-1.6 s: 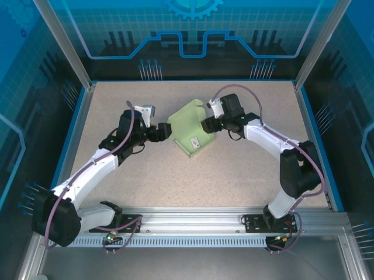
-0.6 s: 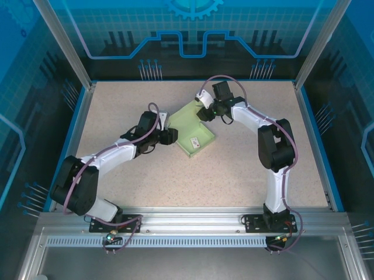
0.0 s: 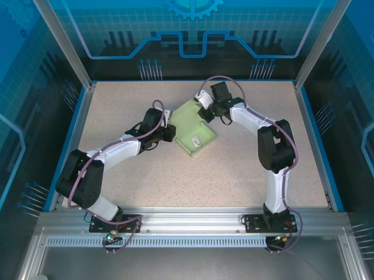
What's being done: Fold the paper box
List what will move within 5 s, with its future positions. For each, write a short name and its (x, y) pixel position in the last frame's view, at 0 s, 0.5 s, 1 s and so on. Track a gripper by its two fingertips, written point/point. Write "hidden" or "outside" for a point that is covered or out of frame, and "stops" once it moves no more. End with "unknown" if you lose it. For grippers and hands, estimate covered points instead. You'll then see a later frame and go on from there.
light green paper box: (191, 127) (191, 128) (191, 128) (192, 126) (193, 128) (195, 133) (195, 137) (195, 141) (195, 145) (194, 148) (193, 148)
small white packet: (196, 142) (194, 142) (193, 142) (191, 140) (191, 141) (193, 145) (192, 148) (192, 150) stops
robot's left gripper: (170, 129)/(173, 130) (170, 128)/(172, 128) (172, 124)/(172, 124) (175, 118)/(176, 118) (178, 124)/(178, 124) (179, 130)/(179, 130) (179, 133)/(179, 133) (178, 137)/(178, 137) (178, 142)/(179, 142) (176, 144)/(179, 144) (173, 145)/(182, 146)
robot's right gripper: (200, 113)/(201, 112) (203, 116)/(203, 115) (205, 116)/(205, 116) (207, 115)/(207, 115) (208, 118)/(208, 118) (209, 124)/(209, 124) (209, 130)/(210, 130) (209, 134)/(210, 135) (210, 139)/(211, 139) (210, 141)/(210, 141) (209, 142)/(209, 142)

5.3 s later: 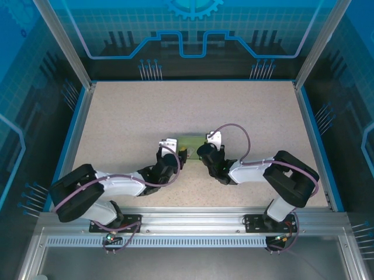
robot's left gripper: (170, 146)/(182, 148) (158, 141)/(172, 142) (150, 135)/(158, 133) (163, 143)/(168, 141) (170, 144)/(175, 141) (166, 145)/(172, 142) (154, 136)/(162, 133) (174, 117)/(183, 119) (182, 132)/(189, 135) (183, 134)/(191, 137) (184, 140)/(192, 143)

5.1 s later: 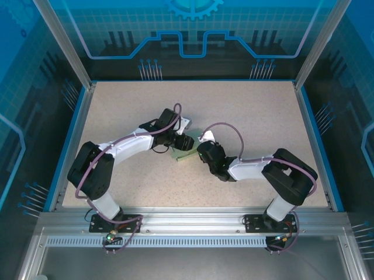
light green paper box: (189, 145) (189, 145) (189, 145) (189, 144) (188, 144) (190, 145) (192, 148) (195, 150) (190, 149) (191, 148) (193, 145)
robot's left gripper: (184, 142)/(192, 145) (184, 142)/(192, 145) (184, 144)/(192, 146) (181, 142)/(190, 145) (167, 134)/(178, 135) (175, 135)/(184, 138) (178, 148)/(187, 149) (179, 146)/(186, 146) (176, 145)/(182, 145) (179, 145)/(184, 144) (181, 144)/(186, 143)
robot's right gripper: (207, 144)/(210, 143) (211, 144)/(217, 142) (206, 130)/(215, 128) (201, 139)/(208, 137) (202, 138)/(211, 135) (205, 155)/(214, 152) (212, 155)/(220, 154) (204, 155)/(210, 156) (203, 151)/(203, 151) (203, 148)/(203, 148) (204, 146)/(204, 146)

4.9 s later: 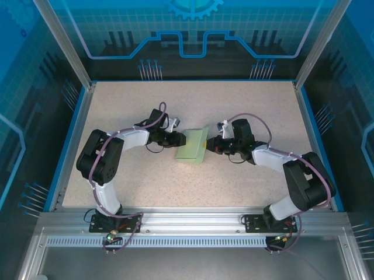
light green paper box: (192, 145) (194, 144) (195, 143) (198, 143) (198, 143) (198, 143) (198, 142) (198, 141) (196, 140) (196, 139) (199, 142)
robot's left gripper: (181, 144)/(186, 144) (182, 143)/(188, 142) (183, 143)/(189, 142) (185, 145)/(191, 144) (179, 142)/(188, 141) (182, 150)/(196, 157) (189, 148)/(204, 158) (192, 146)/(201, 151) (191, 147)/(198, 151) (183, 140)/(189, 144) (190, 143)/(193, 149)
robot's right gripper: (204, 146)/(204, 146) (205, 145)/(205, 145) (204, 143)/(204, 143) (202, 141)/(202, 141) (200, 141)/(200, 141) (200, 140)/(200, 140) (200, 140)/(200, 140) (200, 139)/(200, 139) (203, 138)/(206, 138) (212, 122)/(219, 119) (217, 120)/(224, 115)

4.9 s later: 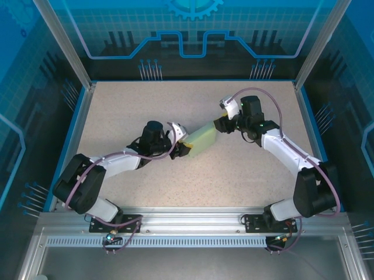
light green paper box: (199, 140) (203, 149) stops
robot's left gripper: (188, 140)/(192, 146) (192, 147)/(194, 155) stops
robot's right gripper: (215, 121)/(222, 116) (218, 123)/(226, 118) (222, 132)/(230, 126) (223, 139)/(228, 132) (222, 138)/(224, 134) (222, 138)/(223, 136) (223, 138)/(224, 136) (222, 138)/(222, 138) stops

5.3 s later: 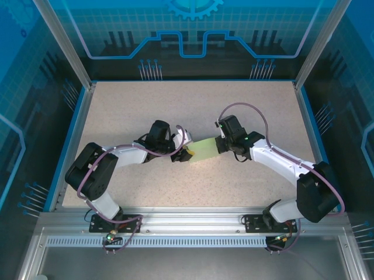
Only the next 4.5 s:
robot's left gripper: (191, 146)/(193, 154) (188, 141)/(193, 153) (181, 133)/(189, 145) (174, 145)/(183, 152) (181, 146)/(185, 151) (184, 147)/(185, 148) (185, 148)/(185, 148) (186, 148)/(187, 148) stops

